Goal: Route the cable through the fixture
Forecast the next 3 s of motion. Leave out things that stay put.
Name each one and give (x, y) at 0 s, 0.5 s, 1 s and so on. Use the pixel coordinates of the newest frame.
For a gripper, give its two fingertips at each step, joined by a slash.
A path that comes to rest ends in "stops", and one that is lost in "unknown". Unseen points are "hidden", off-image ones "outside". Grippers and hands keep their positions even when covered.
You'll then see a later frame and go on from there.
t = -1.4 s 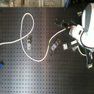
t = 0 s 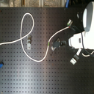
white cable with colored tape: (37, 38) (37, 38) (36, 38) (36, 38) (36, 37) (35, 37) (35, 37)
robot's right gripper: (79, 42)/(80, 41) (78, 40)/(79, 40) (75, 40)/(76, 40) (74, 40)/(75, 40) (75, 39)/(76, 38) (74, 38)/(74, 37) (70, 40)/(70, 39)

